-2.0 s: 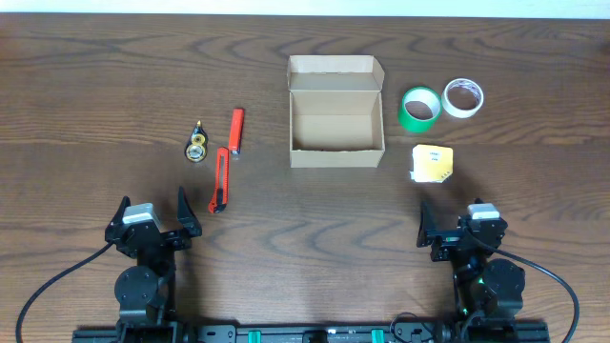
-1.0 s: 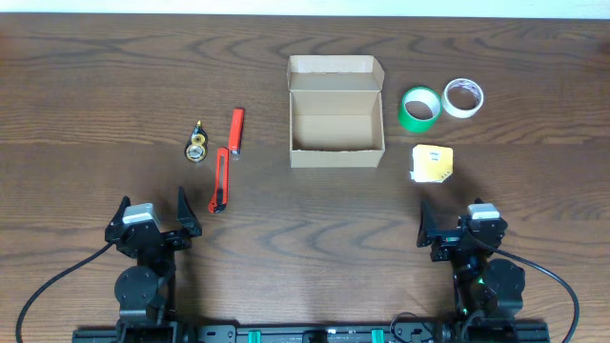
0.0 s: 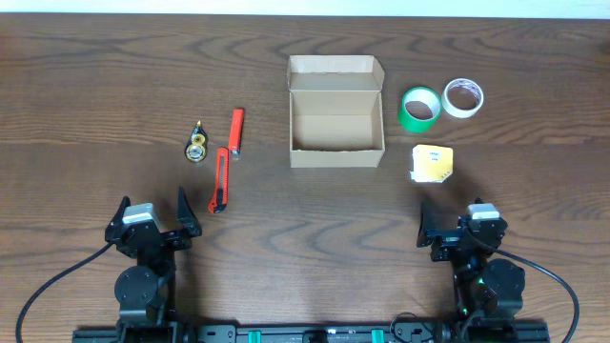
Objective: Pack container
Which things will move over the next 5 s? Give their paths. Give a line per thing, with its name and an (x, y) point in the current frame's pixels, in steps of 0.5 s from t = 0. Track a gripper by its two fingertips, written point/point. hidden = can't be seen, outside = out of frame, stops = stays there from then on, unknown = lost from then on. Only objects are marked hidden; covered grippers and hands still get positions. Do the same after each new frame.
robot's left gripper: (129, 199)/(179, 189) (139, 198)/(187, 189) (141, 206)/(187, 193) (128, 154)/(181, 142) (135, 148)/(188, 145) stops
robot's right gripper: (425, 203)/(475, 200) (417, 205)/(465, 200) (409, 191)/(453, 186) (399, 102)/(435, 102) (362, 91)/(403, 93) (367, 108)/(403, 109) (371, 109)/(408, 109) (403, 97)/(438, 103) (432, 89)/(468, 96) (426, 117)/(452, 122) (437, 124)/(438, 124)

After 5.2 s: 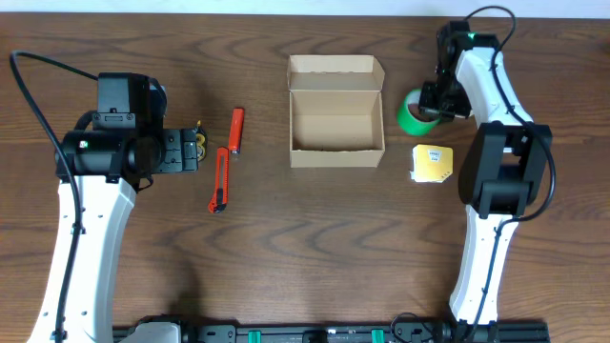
green tape roll: (418, 112) (376, 69) (323, 85) (313, 103) (316, 111) (315, 117) (315, 121) stops
robot's right gripper: (436, 120)/(437, 120) (399, 51)/(400, 51) (332, 84)/(333, 84) (331, 106)/(331, 106) (338, 104)/(339, 104) (333, 115)/(334, 114) (329, 115)/(337, 112) (337, 96)/(351, 91) (443, 40)/(469, 42) (471, 85)/(491, 95) (477, 104)/(496, 116)

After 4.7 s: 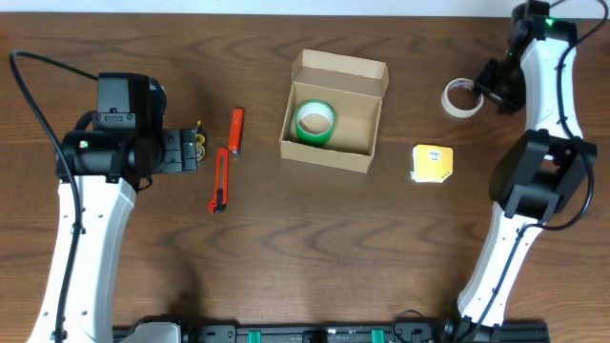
white tape roll: (462, 98) (462, 98) (461, 101) (457, 107) (415, 54) (331, 64) (310, 98) (314, 108) (315, 111) stops
robot's right gripper: (479, 99)/(498, 111) (472, 107)/(491, 119) (476, 113)/(479, 115) (475, 122)/(475, 122) (449, 53)/(449, 53) (343, 61)/(343, 61) (328, 95)/(328, 95) (332, 101)/(332, 101) (336, 104)/(336, 104) (329, 110)/(340, 106) (333, 84)/(350, 79)

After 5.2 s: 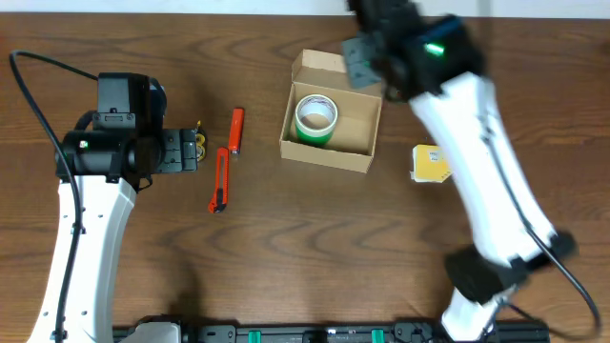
yellow sticky note pack: (432, 163) (432, 163) (432, 163) (432, 163) (432, 163) (433, 163) (435, 158) (436, 126) (386, 98) (341, 97) (328, 104)
robot's right gripper: (362, 56)/(387, 50) (460, 87)/(489, 88) (437, 157)/(478, 164) (422, 153)/(466, 163) (417, 159)/(458, 169) (420, 160)/(453, 168) (422, 164)/(450, 171) (433, 116)/(464, 123) (354, 104)/(388, 97) (321, 95)/(351, 87) (312, 118)/(341, 110)

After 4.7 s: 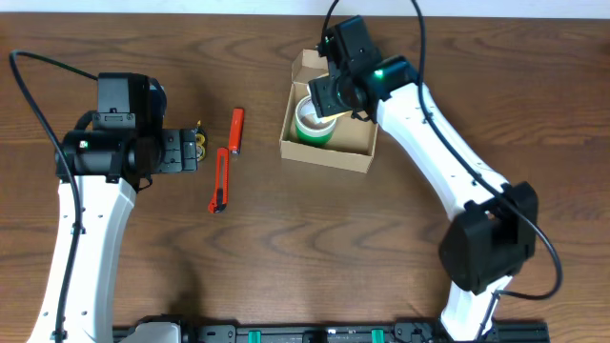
yellow sticky note pack: (333, 98) (324, 109) (318, 118) stops
robot's left gripper: (133, 150)/(186, 149) (133, 150)/(186, 149) (133, 150)/(186, 149) (133, 150)/(186, 149) (133, 150)/(186, 149) (174, 144)/(220, 139) (174, 135)/(218, 135) (204, 124)/(239, 131) (215, 126)/(248, 133) (222, 136)/(246, 141) (231, 138)/(241, 140)
robot's right gripper: (316, 101)/(346, 93) (306, 118)/(334, 109) (300, 119)/(337, 107) (301, 107)/(341, 93) (328, 59)/(380, 40) (512, 25)/(587, 37) (498, 44)/(567, 55) stops

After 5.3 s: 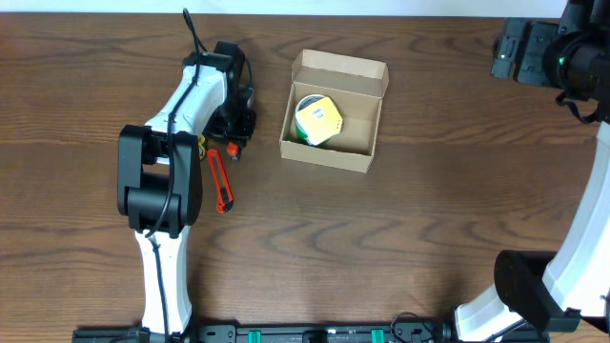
small red stapler: (235, 134) (274, 128) (312, 121) (351, 114) (352, 127) (358, 131) (360, 130) (359, 125) (357, 120) (355, 130) (354, 131)
robot's left gripper: (235, 144)/(239, 144) (227, 110)/(232, 110) (297, 86)/(303, 87) (346, 120)/(351, 122) (347, 134)/(352, 136) (355, 140)/(360, 142) (359, 136)/(364, 138) (362, 132)/(366, 134) (355, 125)/(359, 127) (350, 136)/(354, 137) (346, 135)/(359, 140)

